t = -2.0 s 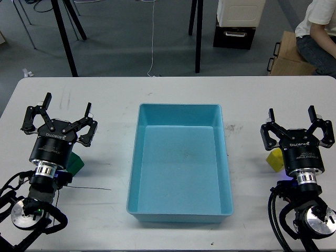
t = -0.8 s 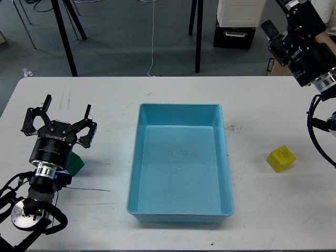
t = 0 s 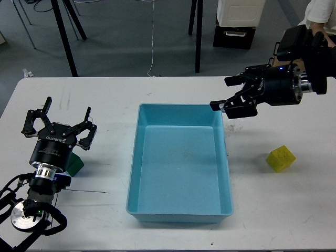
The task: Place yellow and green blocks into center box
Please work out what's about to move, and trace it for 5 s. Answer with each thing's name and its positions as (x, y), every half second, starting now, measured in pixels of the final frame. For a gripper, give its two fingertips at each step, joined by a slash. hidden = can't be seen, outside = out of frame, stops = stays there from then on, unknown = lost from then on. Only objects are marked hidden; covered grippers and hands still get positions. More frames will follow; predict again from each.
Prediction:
yellow block: (281, 159) (281, 159) (281, 159) (281, 159) (281, 159) (281, 159) (274, 137) (234, 100) (193, 117) (173, 147) (168, 155)
robot's right gripper: (213, 103)/(227, 81) (287, 132)/(303, 108) (292, 155)/(307, 134) (283, 164)/(297, 144) (275, 165)/(288, 146) (272, 167)/(283, 151) (275, 151)/(276, 148) (233, 88)/(234, 85) (189, 126)/(189, 123) (170, 161)/(170, 146) (169, 160)/(174, 133)

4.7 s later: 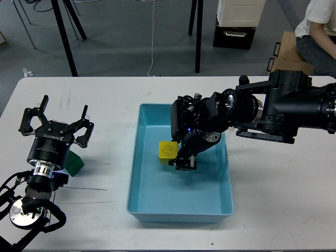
yellow block: (169, 153) (168, 158) (168, 163) stops
green block: (70, 162) (70, 162) (70, 162) (70, 162) (70, 162) (70, 162) (70, 162) (70, 162) (67, 150) (60, 111) (109, 89)
robot's left gripper: (51, 98)/(87, 107) (38, 88)/(75, 101) (5, 52)/(30, 77) (60, 71)/(46, 75) (82, 146)/(65, 123) (81, 160)/(65, 139) (69, 164)/(52, 144) (68, 170)/(52, 152) (74, 160)/(68, 153) (65, 115)/(63, 113) (117, 69)/(115, 66)
robot's right gripper: (171, 167)/(172, 139) (173, 129)/(180, 102) (89, 60)/(110, 41) (166, 19)/(178, 28) (274, 54)/(272, 68) (329, 79)/(318, 97) (331, 86)/(320, 104) (329, 87)/(318, 105) (330, 88)/(319, 106) (333, 90)/(322, 108) outside

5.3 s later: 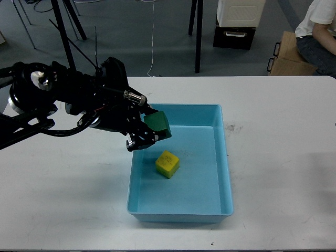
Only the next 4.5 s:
green block: (158, 126) (167, 148) (166, 150) (164, 153) (166, 152) (166, 153) stops
robot's left gripper: (160, 116)/(159, 112) (174, 145)/(173, 140) (167, 157)/(163, 140) (171, 158)/(166, 138) (173, 157)/(169, 139) (173, 160)/(167, 135) (172, 157)/(164, 128) (184, 99)/(167, 86) (102, 41)/(124, 67) (72, 96)/(106, 106)
robot's right gripper: outside outside outside outside outside outside outside (316, 77)/(302, 96) (326, 73)/(287, 84) (323, 100)/(286, 102)

